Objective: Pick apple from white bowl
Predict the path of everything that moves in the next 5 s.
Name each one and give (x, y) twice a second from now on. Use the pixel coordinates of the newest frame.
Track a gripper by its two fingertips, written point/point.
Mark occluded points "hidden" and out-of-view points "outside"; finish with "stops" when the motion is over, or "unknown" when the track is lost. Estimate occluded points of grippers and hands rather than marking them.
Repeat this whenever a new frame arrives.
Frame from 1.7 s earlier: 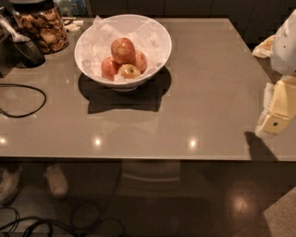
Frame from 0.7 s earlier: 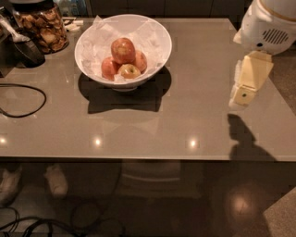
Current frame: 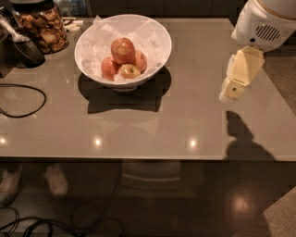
robot gripper with yellow fingers: (226, 100)/(232, 77) (206, 87)/(211, 65) (194, 80)/(198, 59) (184, 76)/(187, 56) (165, 70)/(168, 49) (154, 64)/(155, 44) (145, 60)/(148, 40) (138, 55)/(142, 36) (134, 50)/(138, 33) (131, 48)/(135, 32) (128, 49)/(132, 33)

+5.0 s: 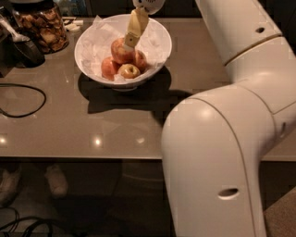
red apple: (123, 51) (123, 51) (123, 51) (123, 51) (123, 51) (123, 51) (123, 51) (123, 51) (123, 51) (122, 46) (121, 37)
robot gripper with yellow fingers: (128, 49)/(132, 33) (123, 54)/(127, 37) (117, 57)/(122, 40) (115, 58)/(120, 41) (115, 59)/(119, 42) (116, 61)/(121, 44) (119, 63)/(123, 45) (121, 61)/(124, 47) (121, 61)/(124, 47) (119, 56)/(123, 42) (119, 48)/(122, 34)

